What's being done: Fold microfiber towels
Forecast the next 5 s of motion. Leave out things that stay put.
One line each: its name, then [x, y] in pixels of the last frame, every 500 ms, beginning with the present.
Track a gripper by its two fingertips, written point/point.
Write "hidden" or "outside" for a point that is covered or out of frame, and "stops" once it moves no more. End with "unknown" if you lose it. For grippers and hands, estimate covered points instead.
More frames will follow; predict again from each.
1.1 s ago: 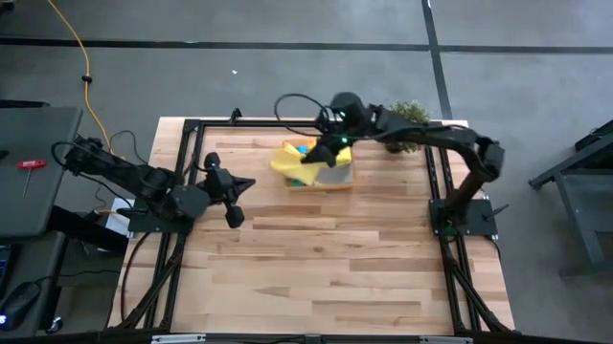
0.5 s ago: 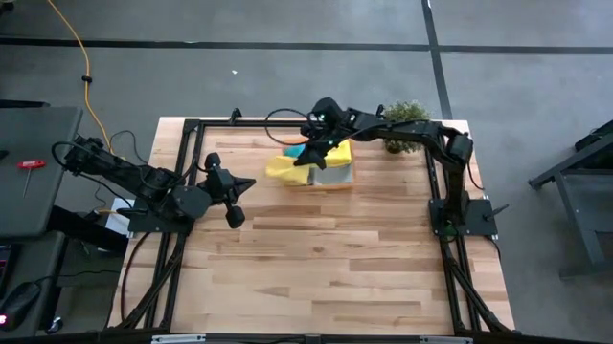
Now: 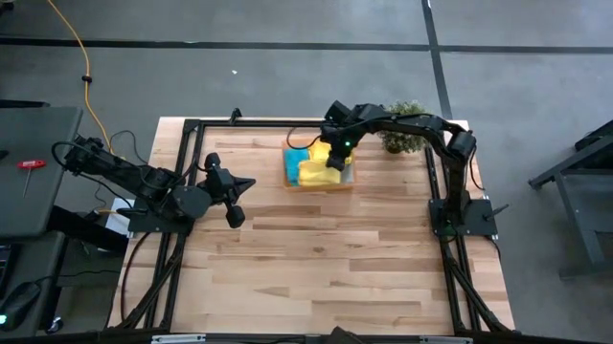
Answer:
yellow microfiber towel: [319, 173] [333, 173] stops
robot's left gripper: [256, 182]/[256, 182] [256, 182]/[256, 182] [255, 182]/[255, 182] [254, 181]/[254, 181] [266, 177]/[266, 177] [247, 181]/[247, 181] [239, 194]/[239, 194] [243, 199]/[243, 199] stops
robot's right gripper: [326, 167]/[326, 167] [342, 169]/[342, 169] [344, 169]/[348, 163] [344, 160]/[348, 151] [353, 185]/[354, 179] [353, 187]/[353, 186] [353, 187]/[353, 187] [356, 197]/[356, 197] [377, 199]/[377, 199] stops

